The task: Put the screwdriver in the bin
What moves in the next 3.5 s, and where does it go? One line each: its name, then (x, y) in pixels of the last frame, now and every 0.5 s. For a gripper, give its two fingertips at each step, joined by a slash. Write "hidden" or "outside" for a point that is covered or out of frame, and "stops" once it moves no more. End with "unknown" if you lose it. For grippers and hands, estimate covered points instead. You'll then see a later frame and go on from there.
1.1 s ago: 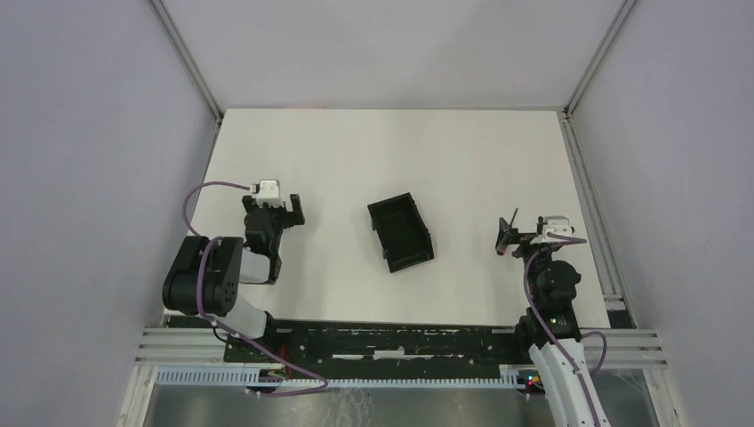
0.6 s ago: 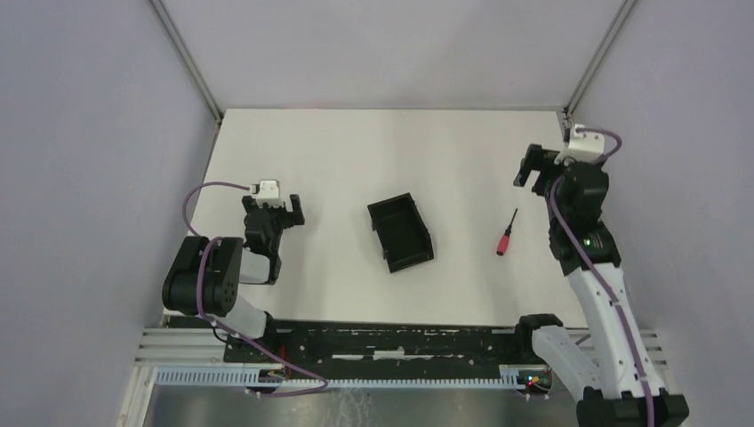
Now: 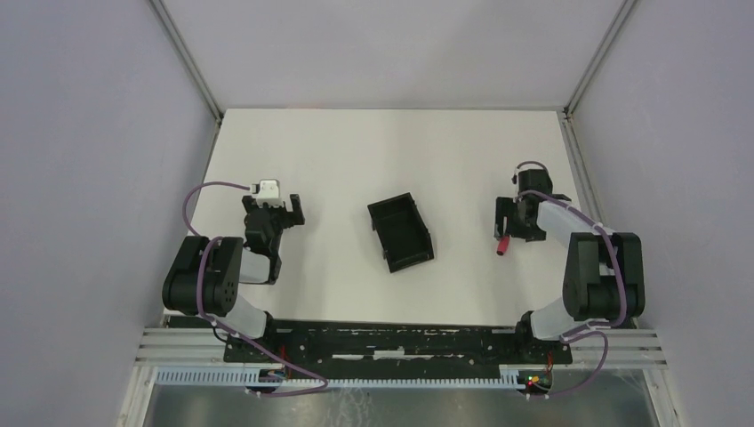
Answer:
red-handled screwdriver: (507, 234) (511, 231) (491, 198) (407, 221) (407, 236) stops
right gripper: (497, 235)/(520, 236) (509, 228)/(515, 229) (487, 193)/(494, 192) (401, 217)/(406, 214) (392, 227)/(405, 227) (403, 219)/(425, 220) (451, 212)/(487, 210) (479, 212)/(534, 212)

